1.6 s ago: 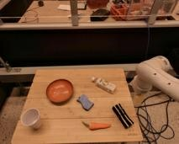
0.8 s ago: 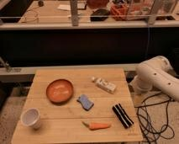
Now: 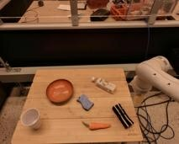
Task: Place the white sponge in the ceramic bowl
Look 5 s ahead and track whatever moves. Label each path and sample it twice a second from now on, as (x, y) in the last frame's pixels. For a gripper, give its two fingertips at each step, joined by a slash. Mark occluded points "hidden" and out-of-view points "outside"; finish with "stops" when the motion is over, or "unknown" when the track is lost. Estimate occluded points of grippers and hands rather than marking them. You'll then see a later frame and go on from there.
robot's right gripper: (137, 106)/(132, 86) (122, 105)/(116, 85) (103, 106)/(95, 88) (93, 106)/(84, 90) (92, 107)/(81, 92) (92, 107)/(80, 94) (86, 103)/(77, 94) (78, 95)/(76, 93) (82, 97)/(77, 91) (84, 97)/(74, 87) (89, 97)/(76, 86)

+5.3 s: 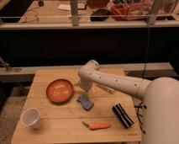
blue-gray sponge: (85, 103) (85, 102) (86, 102) (86, 102) (86, 102) (86, 102) (85, 102) (80, 99) (71, 96) (62, 91) (61, 89)
robot's right gripper: (90, 98)/(77, 87) (92, 103)/(79, 92) (92, 106)/(80, 95) (92, 106)/(80, 95) (92, 105)/(80, 94) (92, 105)/(80, 94) (89, 104)/(79, 95) (84, 101)/(81, 98) (73, 93)/(72, 93) (65, 89)/(64, 89) (65, 88)/(64, 87)

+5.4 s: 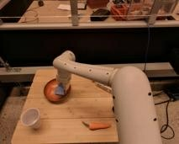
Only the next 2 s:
robot's right gripper: (64, 87)/(63, 87) (64, 87)/(63, 87) (64, 87)/(62, 86) (67, 89)/(58, 83) (70, 90)/(56, 81)

